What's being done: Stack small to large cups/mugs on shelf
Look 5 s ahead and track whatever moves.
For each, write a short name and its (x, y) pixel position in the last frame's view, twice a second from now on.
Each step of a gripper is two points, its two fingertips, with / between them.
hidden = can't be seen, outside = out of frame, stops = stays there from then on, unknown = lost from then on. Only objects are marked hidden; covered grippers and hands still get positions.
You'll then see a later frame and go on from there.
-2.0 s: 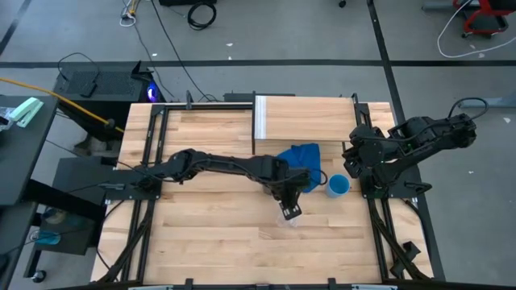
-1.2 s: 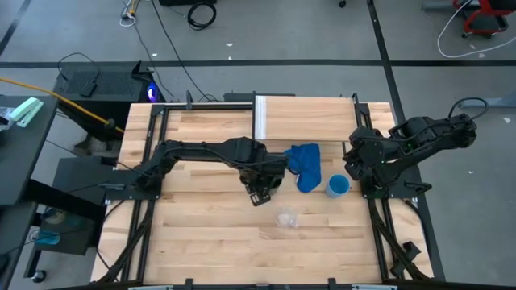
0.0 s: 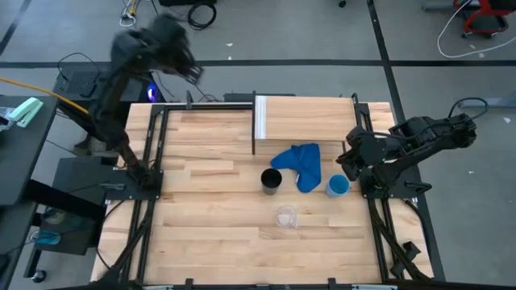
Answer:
robot's left gripper: (187, 67)/(190, 69) (166, 85)/(168, 86) (187, 144)/(188, 145) (197, 169)/(198, 169) (197, 168)/(198, 168) (196, 165)/(198, 165) stops
robot's right gripper: (336, 162)/(339, 159) (333, 162)/(336, 159) (333, 161)/(335, 158) (313, 181)/(315, 178) (302, 211)/(304, 207) (294, 210)/(296, 205) (289, 209)/(291, 205) stops

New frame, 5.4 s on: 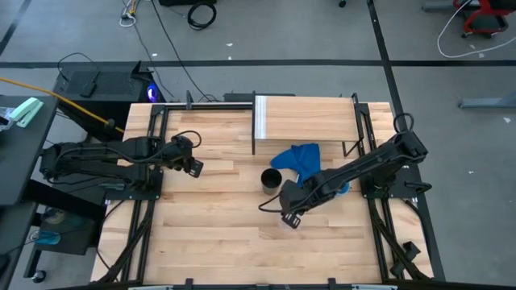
clear plastic cup: (287, 220) (305, 175) (322, 130) (333, 114) (339, 117) (342, 120) (339, 119) stops
robot's right gripper: (292, 209)/(292, 209) (308, 179)/(308, 179) (323, 117)/(323, 117) (343, 98)/(343, 98) (346, 99)/(346, 99) (352, 107)/(352, 107) (348, 107)/(348, 107) stops

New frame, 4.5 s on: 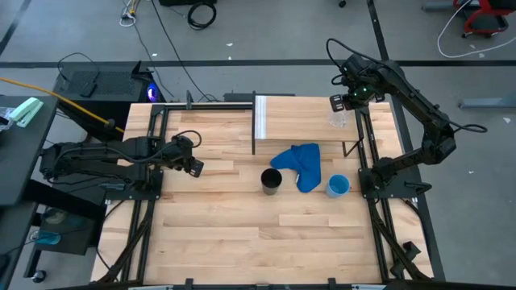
blue plastic cup: (338, 186) (338, 186) (338, 186) (338, 186) (338, 186) (338, 186) (337, 186) (337, 186) (336, 186) (334, 185) (331, 170)
robot's right gripper: (345, 108)/(349, 108) (345, 108)/(350, 108) (350, 106)/(356, 106) (351, 130)/(355, 129) (349, 158)/(353, 156) (351, 180)/(356, 177) (345, 184)/(350, 182) (343, 184)/(348, 182) (342, 181)/(347, 179) (342, 181)/(342, 180) (337, 179)/(337, 179)

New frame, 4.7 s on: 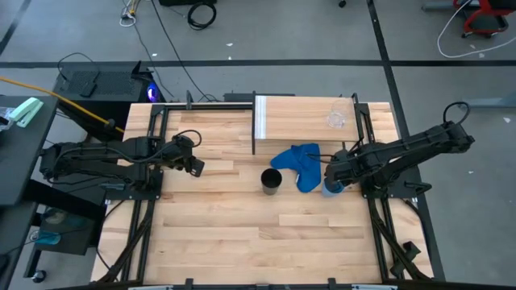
blue plastic cup: (333, 185) (330, 160) (326, 135) (316, 116) (307, 97) (302, 102) (318, 111) (313, 110) stops
robot's right gripper: (341, 181)/(342, 181) (339, 172)/(339, 172) (340, 126)/(340, 126) (325, 92)/(325, 92) (317, 92)/(317, 92) (312, 97)/(312, 97) (327, 105)/(327, 105) (321, 104)/(321, 104) (320, 103)/(320, 103) stops

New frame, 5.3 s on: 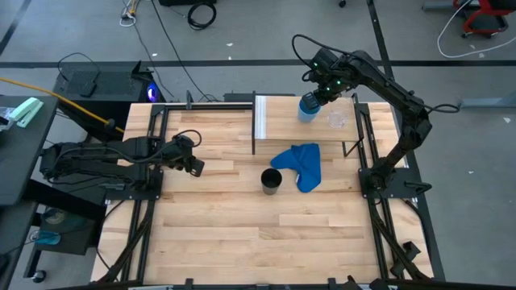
robot's right gripper: (316, 104)/(318, 103) (316, 104)/(318, 103) (315, 104)/(319, 102) (315, 104)/(319, 102) (314, 98)/(319, 96) (314, 85)/(318, 84) (300, 137)/(302, 132) (283, 168)/(287, 164) (275, 173)/(278, 169) stops

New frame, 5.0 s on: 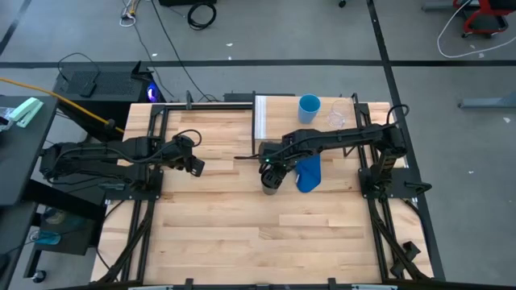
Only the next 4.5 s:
dark grey cup: (271, 181) (272, 180) (273, 183) (269, 188) (273, 154) (285, 105) (287, 94) (286, 95) (282, 104) (279, 110)
robot's right gripper: (274, 173)/(277, 168) (277, 175)/(280, 170) (278, 174)/(279, 173) (274, 177)/(275, 176) (283, 141)/(283, 141) (300, 96)/(300, 96) (299, 72)/(299, 72) (292, 90)/(292, 90) (288, 97)/(288, 97) (287, 99)/(287, 99)

